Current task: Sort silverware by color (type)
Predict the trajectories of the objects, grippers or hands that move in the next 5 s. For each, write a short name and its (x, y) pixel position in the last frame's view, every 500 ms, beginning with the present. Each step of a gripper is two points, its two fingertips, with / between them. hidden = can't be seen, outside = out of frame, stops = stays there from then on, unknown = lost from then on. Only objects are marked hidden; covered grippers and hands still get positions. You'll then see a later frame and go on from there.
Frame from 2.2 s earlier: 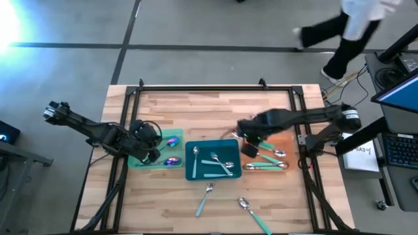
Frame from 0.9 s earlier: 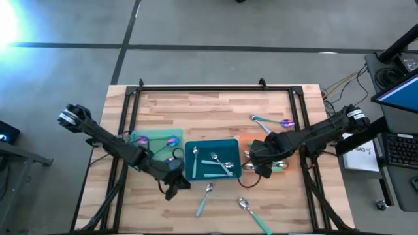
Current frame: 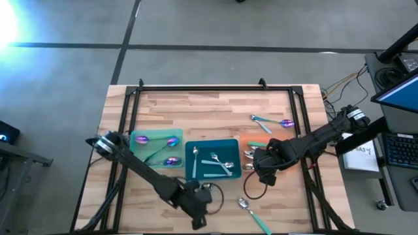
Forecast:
small blue-handled spoon: (204, 199) (204, 199) (204, 199) (203, 197) (203, 189) (207, 176) (212, 172) (218, 168) (218, 166) (217, 164) (218, 160)
robot's left gripper: (206, 206)/(207, 212) (203, 202)/(205, 206) (196, 201)/(199, 205) (197, 204)/(199, 207) (187, 190)/(188, 192) (207, 179)/(208, 180) (219, 170)/(220, 172) (218, 167)/(219, 168) (217, 164)/(218, 165) stops
robot's right gripper: (265, 167)/(267, 162) (267, 172)/(268, 167) (267, 173)/(268, 167) (264, 174)/(265, 169) (260, 174)/(261, 170) (232, 184)/(232, 178) (225, 185)/(224, 176) (220, 170)/(221, 161) (219, 166)/(219, 159) (217, 163)/(218, 157) (216, 158)/(217, 157)

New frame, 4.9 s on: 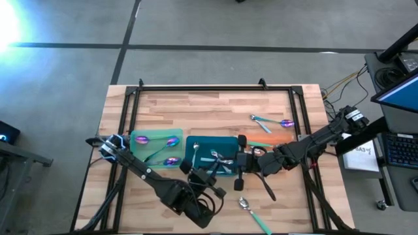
small blue-handled spoon: (217, 163) (222, 148) (222, 149) (215, 154) (210, 157) stops
robot's left gripper: (218, 161)/(219, 162) (218, 163)/(224, 170) (207, 162)/(212, 168) (203, 164)/(208, 170) (202, 162)/(207, 168) (201, 148)/(205, 153) (192, 132)/(196, 137) (172, 115)/(176, 120) (151, 98)/(157, 101) (142, 88)/(149, 91) (139, 85)/(146, 87)
robot's right gripper: (216, 159)/(217, 157) (219, 144)/(219, 143) (222, 147)/(222, 147) (221, 154)/(223, 150) (242, 165)/(243, 159) (256, 130)/(258, 125) (263, 119)/(266, 115) (271, 123)/(275, 119) (266, 126)/(268, 122) (270, 122)/(273, 119) (271, 125)/(273, 121)

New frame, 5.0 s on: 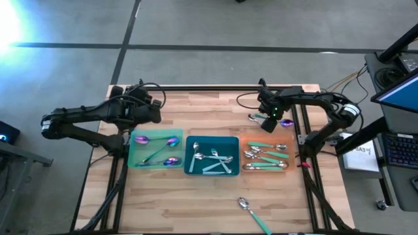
iridescent purple spoon: (276, 120) (275, 119) (275, 119) (271, 114) (259, 110) (240, 106) (221, 102) (220, 104) (213, 105) (182, 115) (164, 134)
robot's left gripper: (139, 85)/(146, 87) (135, 83)/(142, 85) (136, 83)/(143, 85) (155, 92)/(161, 96) (186, 97)/(190, 101) (218, 100)/(221, 106) (220, 96)/(224, 102) (221, 100)/(222, 100) (217, 100)/(217, 100) (184, 116)/(184, 116) (163, 134)/(163, 134)
robot's right gripper: (271, 125)/(273, 121) (269, 119)/(272, 116) (267, 120)/(270, 117) (268, 120)/(268, 119) (249, 92)/(249, 91) (225, 93)/(225, 93) (218, 99)/(218, 99) (218, 100)/(218, 99) (224, 97)/(227, 91) (236, 107)/(239, 103) (245, 128)/(246, 125)

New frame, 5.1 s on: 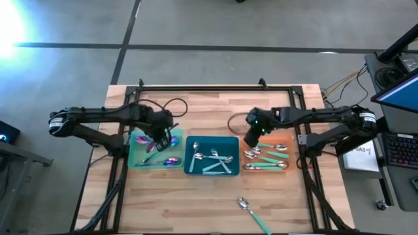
iridescent purple spoon: (161, 138) (160, 144) (159, 146) (156, 145) stops
large green-handled spoon: (254, 215) (254, 215) (254, 215) (254, 215) (254, 215) (254, 215) (255, 215) (257, 209) (260, 190) (263, 162) (263, 149)
robot's left gripper: (164, 136)/(164, 136) (162, 144)/(162, 144) (163, 144)/(163, 145) (167, 143)/(167, 148) (170, 143)/(170, 148) (172, 144)/(172, 149) (175, 147)/(175, 152) (178, 147)/(177, 152) (189, 147)/(189, 152) (195, 146)/(194, 151) (199, 139)/(199, 144)
robot's right gripper: (247, 133)/(249, 130) (249, 157)/(251, 154) (250, 176)/(252, 174) (253, 188)/(255, 186) (251, 207)/(253, 205) (253, 218)/(256, 215) (254, 216)/(257, 213) (256, 215)/(257, 214) (251, 186)/(251, 185) (256, 152)/(257, 151) (265, 147)/(266, 145)

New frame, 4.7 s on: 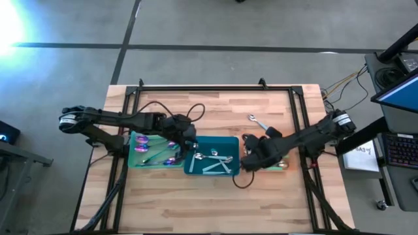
small blue-handled spoon: (260, 123) (260, 123) (260, 123) (260, 123) (260, 123) (260, 123) (257, 121) (241, 109) (215, 106) (204, 117) (201, 121)
robot's left gripper: (197, 144)/(197, 149) (199, 136)/(199, 142) (197, 135)/(197, 140) (194, 130)/(195, 136) (194, 121)/(195, 127) (195, 120)/(195, 126) (195, 120)/(196, 125) (202, 117)/(203, 123) (204, 114)/(206, 119) (204, 117)/(206, 122) (206, 120)/(207, 124)
robot's right gripper: (259, 146)/(259, 145) (264, 148)/(267, 143) (264, 128)/(267, 124) (261, 124)/(264, 120) (259, 126)/(262, 123) (257, 125)/(260, 122) (259, 127)/(260, 127) (242, 109)/(242, 109) (212, 106)/(212, 106) (204, 116)/(204, 116) (201, 121)/(201, 121)

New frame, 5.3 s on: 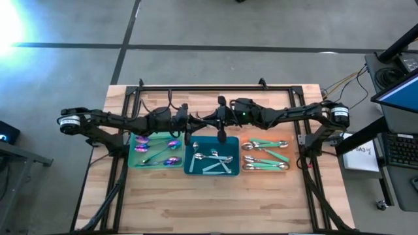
small blue-handled spoon: (201, 121) (202, 125) (200, 144) (201, 148) (201, 152) (202, 156) stops
robot's left gripper: (206, 122)/(207, 123) (206, 130)/(206, 131) (201, 149)/(201, 150) (202, 157)/(202, 160) (201, 153)/(201, 157) (184, 141)/(185, 146) (182, 137)/(184, 142) stops
robot's right gripper: (201, 121)/(202, 120) (214, 127)/(215, 121) (244, 136)/(246, 131) (256, 147)/(258, 143) (266, 145)/(268, 141) (262, 147)/(264, 143) (255, 151)/(257, 148) (253, 150)/(254, 147) (254, 147)/(254, 144) (254, 145)/(255, 142) (261, 137)/(261, 134)

